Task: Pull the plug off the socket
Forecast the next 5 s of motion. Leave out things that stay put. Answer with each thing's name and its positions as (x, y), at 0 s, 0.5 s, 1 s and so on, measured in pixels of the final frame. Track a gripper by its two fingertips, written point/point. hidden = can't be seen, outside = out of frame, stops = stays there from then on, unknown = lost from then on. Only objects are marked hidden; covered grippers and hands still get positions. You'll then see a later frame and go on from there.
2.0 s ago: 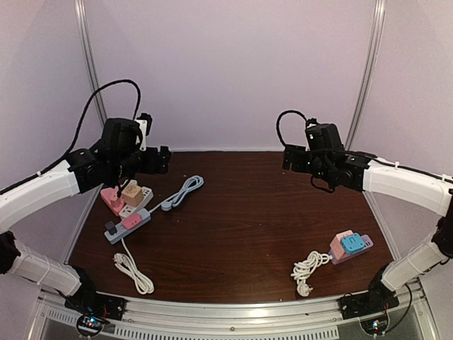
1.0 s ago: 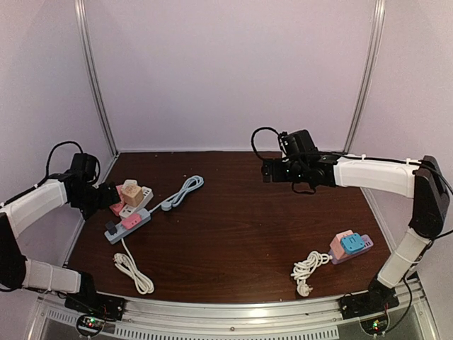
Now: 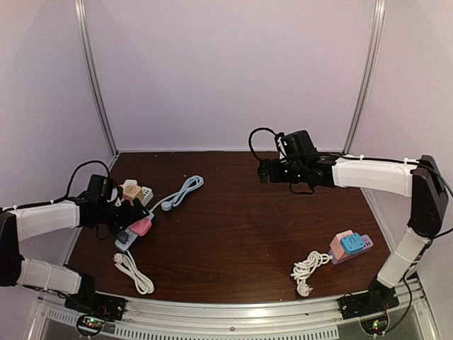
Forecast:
light blue power strip: (134, 229) (157, 239) (196, 233) stops
small pink plug adapter: (141, 226) (159, 232) (202, 226) (202, 225) stops
dark grey charger plug: (123, 237) (151, 248) (190, 242) stops
robot's left gripper: (129, 225)/(148, 213) (152, 235)/(174, 225) (192, 226)/(214, 215) (180, 223)/(202, 214) (171, 239)/(186, 235) (177, 242)/(189, 239) (181, 241)/(191, 238) stops
robot's right gripper: (259, 170)/(284, 170) (259, 175)/(284, 174) (258, 189)/(283, 187) (241, 208)/(266, 206) (215, 217)/(232, 221) (206, 219)/(218, 225) (201, 222)/(209, 228) (199, 221)/(204, 225) (200, 223)/(204, 227) stops

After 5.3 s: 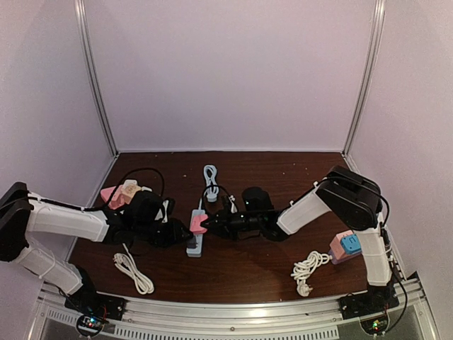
small pink plug adapter: (199, 224) (198, 223) (198, 223) (197, 220) (198, 207) (227, 186) hidden (294, 174) (294, 177) stops
robot's left gripper: (183, 239)/(191, 236) (181, 237)/(191, 235) (181, 241)/(190, 239) (185, 241)/(193, 240) (184, 240)/(193, 240) (180, 233)/(195, 232) (180, 215)/(198, 213) (181, 211)/(199, 210) (182, 211)/(200, 209) (180, 212)/(200, 211) (176, 222)/(197, 222)
robot's right gripper: (201, 224)/(203, 227) (201, 224)/(203, 227) (200, 223)/(202, 226) (201, 223)/(203, 226) (198, 207)/(199, 210) (226, 186)/(228, 188) (275, 165)/(279, 165) (294, 172)/(298, 171) (296, 176)/(299, 174) (284, 182)/(296, 176) (249, 185)/(267, 182)

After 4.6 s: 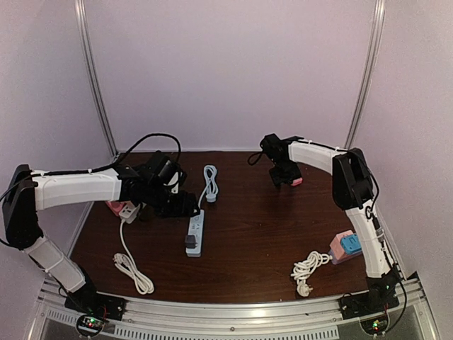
light blue power strip: (195, 232) (195, 232) (195, 232) (195, 232) (194, 229) (204, 223) (209, 219) (210, 217) (209, 216) (206, 215) (210, 218)
dark grey charger plug: (190, 242) (190, 242) (190, 242) (190, 242) (187, 237) (194, 231) (199, 227) (202, 226) (202, 228) (199, 227) (193, 213)
robot's left gripper: (179, 213)/(199, 212) (177, 226)/(198, 228) (179, 241)/(196, 245) (186, 239)/(195, 241) (183, 236)/(191, 237) (191, 228)/(198, 226) (195, 225)/(200, 223) (197, 224)/(202, 221) (196, 228)/(202, 225) (193, 226)/(199, 223) (189, 218)/(194, 215)
robot's right gripper: (281, 184)/(294, 178) (240, 186)/(257, 184) (220, 201)/(235, 203) (215, 202)/(229, 205) (211, 209)/(226, 213) (204, 205)/(217, 211) (208, 209)/(221, 215) (209, 212)/(214, 215) (209, 213)/(214, 215) (207, 211)/(212, 213) (211, 215)/(216, 217)

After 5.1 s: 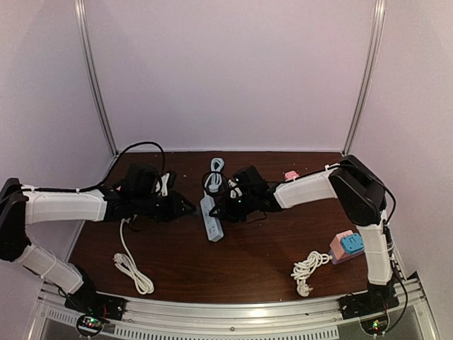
dark grey charger plug: (192, 210) (194, 208) (197, 206) (205, 199) (214, 193) (214, 192) (212, 193) (221, 183) hidden hidden hidden
robot's left gripper: (189, 211)/(195, 209) (188, 207)/(193, 205) (190, 207)/(193, 203) (200, 199)/(202, 193) (211, 196)/(211, 190) (211, 193)/(211, 187) (211, 196)/(212, 180) (182, 186)/(193, 170) (153, 186)/(175, 180) (133, 185)/(157, 179) (130, 188)/(154, 183)
robot's right gripper: (212, 214)/(217, 217) (213, 214)/(225, 217) (226, 197)/(241, 193) (216, 199)/(225, 184) (208, 199)/(215, 184) (210, 198)/(214, 190) (210, 200)/(214, 193) (220, 189)/(225, 185) (245, 172)/(252, 172) (268, 179)/(275, 179) (277, 180)/(283, 180)

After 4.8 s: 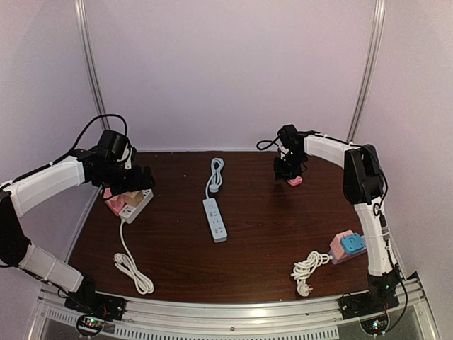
white power strip: (137, 205) (137, 205) (137, 205) (137, 205) (139, 205) (143, 205) (156, 206) (162, 207) (163, 208) (163, 208) (167, 207)
beige cube adapter: (132, 195) (132, 195) (132, 195) (132, 195) (136, 196) (141, 197) (163, 201) (175, 207) (176, 210) stops
robot's left gripper: (130, 188)/(154, 183) (129, 188)/(153, 183) (126, 187)/(150, 182) (122, 186)/(146, 185) (124, 189)/(146, 192) (132, 192)/(147, 192) (153, 203)/(166, 201) (155, 211)/(169, 210) (144, 209)/(158, 208) (150, 220)/(164, 221) (159, 220)/(165, 221)
robot's right gripper: (277, 178)/(283, 179) (276, 181)/(284, 181) (273, 183)/(285, 183) (267, 168)/(284, 169) (265, 174)/(284, 175) (260, 173)/(278, 174) (246, 178)/(265, 176) (220, 189)/(238, 182) (187, 206)/(202, 191) (194, 216)/(206, 200) (196, 220)/(205, 200)

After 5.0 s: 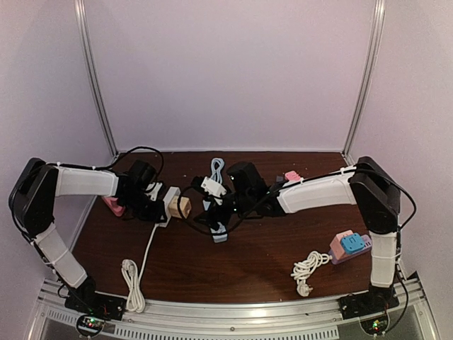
white power strip: (168, 207) (170, 215) (175, 216) (179, 218) (183, 221) (183, 219) stops
beige cube adapter: (180, 208) (183, 214) (186, 213) (189, 215) (200, 213) (225, 199) (247, 187) (255, 177) (259, 173) (260, 176) (260, 178)
robot's left gripper: (159, 220)/(166, 221) (162, 230)/(168, 230) (167, 233)/(173, 233) (171, 234)/(176, 233) (170, 235)/(175, 234) (173, 233)/(178, 231) (166, 233)/(180, 229) (164, 225)/(178, 222) (169, 218)/(181, 216) stops
robot's right gripper: (195, 219)/(205, 200) (192, 223)/(202, 200) (185, 229)/(197, 209) (187, 223)/(194, 210) (193, 224)/(202, 211) (215, 204)/(227, 194) (246, 188)/(259, 184) (249, 180)/(262, 176) (253, 174)/(266, 172) (254, 179)/(268, 177) (253, 179)/(269, 178)

